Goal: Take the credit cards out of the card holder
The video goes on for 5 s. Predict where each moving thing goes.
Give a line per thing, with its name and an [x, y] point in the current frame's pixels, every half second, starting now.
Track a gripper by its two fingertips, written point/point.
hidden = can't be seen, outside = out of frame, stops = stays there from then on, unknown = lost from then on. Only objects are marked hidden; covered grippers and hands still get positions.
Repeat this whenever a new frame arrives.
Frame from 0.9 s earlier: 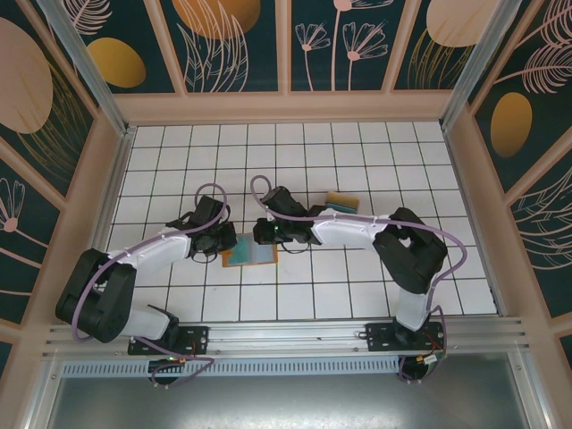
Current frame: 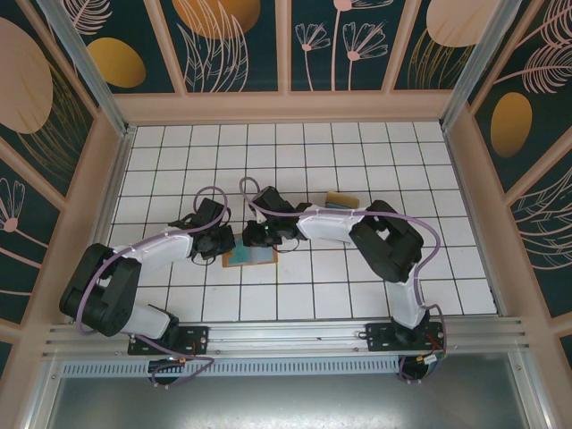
teal credit card: [239, 250] [240, 249] [240, 249] [243, 249] [246, 249] [249, 248] [268, 240] [299, 227] [330, 214] hidden hidden
left gripper: [230, 250]/[232, 247] [230, 250]/[232, 247] [230, 250]/[232, 247] [230, 250]/[233, 247] [231, 250]/[233, 247] [231, 250]/[233, 247] [234, 244]/[236, 240] [241, 233]/[242, 229] [247, 221]/[248, 217] stops
right gripper: [245, 245]/[245, 236] [246, 247]/[246, 240] [247, 247]/[247, 243] [251, 247]/[251, 243] [254, 246]/[254, 242] [257, 245]/[257, 242] [273, 238]/[274, 235] [297, 227]/[299, 224] [321, 217]/[324, 213] [337, 224]/[340, 221] [339, 228]/[341, 225]

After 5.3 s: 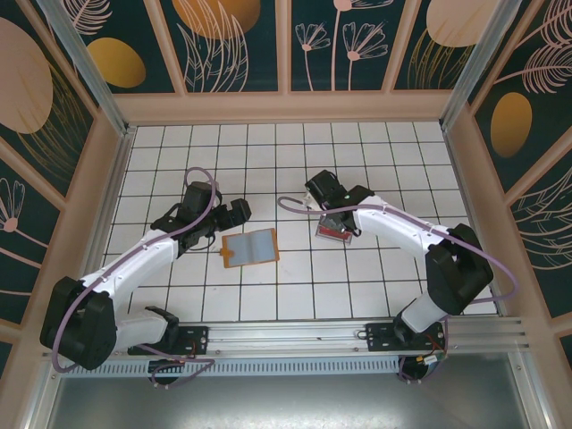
left gripper: [248, 219]/[249, 214] [248, 219]/[249, 214] [248, 219]/[249, 214] [248, 219]/[249, 214] [248, 218]/[249, 214] [235, 214]/[243, 207] [172, 210]/[214, 191] [135, 211]/[187, 190] [128, 209]/[174, 190] [136, 211]/[182, 195] [138, 206]/[184, 192]
right gripper: [339, 229]/[341, 225] [339, 228]/[341, 224] [341, 231]/[343, 228] [339, 229]/[344, 226] [337, 218]/[346, 216] [338, 200]/[357, 201] [365, 194]/[407, 203] [392, 191]/[440, 208] [400, 191]/[444, 210] [389, 193]/[435, 206] [387, 192]/[433, 204]

